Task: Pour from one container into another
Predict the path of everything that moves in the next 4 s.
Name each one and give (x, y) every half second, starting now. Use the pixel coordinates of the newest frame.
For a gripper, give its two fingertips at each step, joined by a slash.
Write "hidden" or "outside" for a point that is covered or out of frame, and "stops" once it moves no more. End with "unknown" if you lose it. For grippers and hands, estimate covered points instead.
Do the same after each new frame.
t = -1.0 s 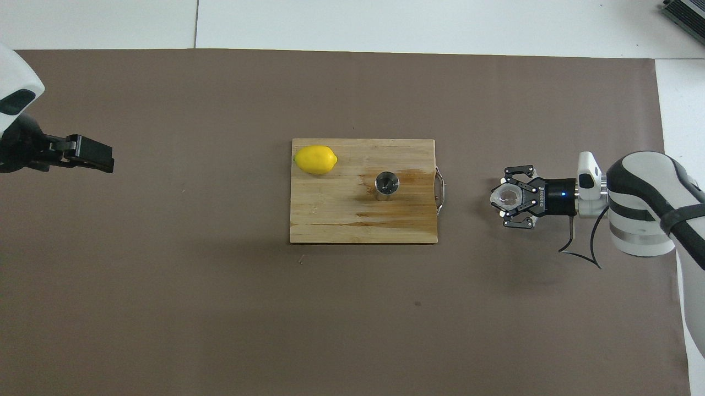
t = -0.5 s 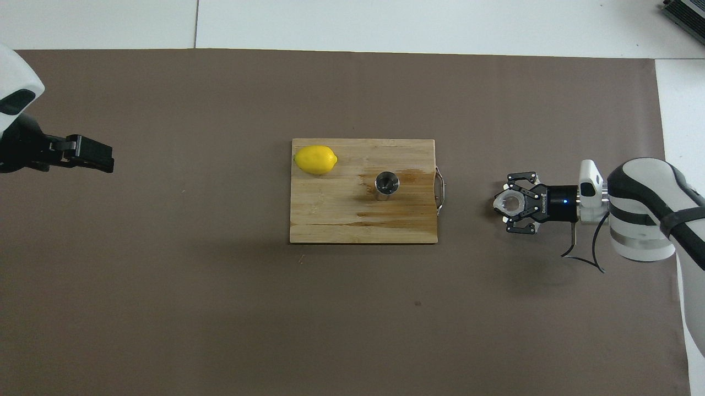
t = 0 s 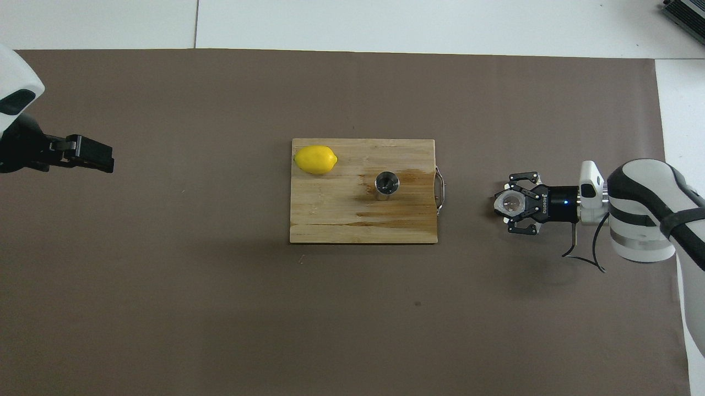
robot's left gripper: (107, 165)/(46, 164) (107, 165)/(46, 164) (107, 165)/(46, 164) (107, 165)/(46, 164) (107, 165)/(46, 164) (107, 165)/(46, 164) (107, 183)/(46, 182) (102, 184)/(39, 183) (94, 181)/(33, 182)
robot's right gripper: (499, 184)/(498, 217) (514, 192)/(515, 229) (552, 200)/(557, 239) (567, 203)/(565, 242) (577, 211)/(555, 245) (573, 226)/(528, 237) (637, 217)/(580, 212) (679, 198)/(620, 189) (682, 189)/(623, 179)

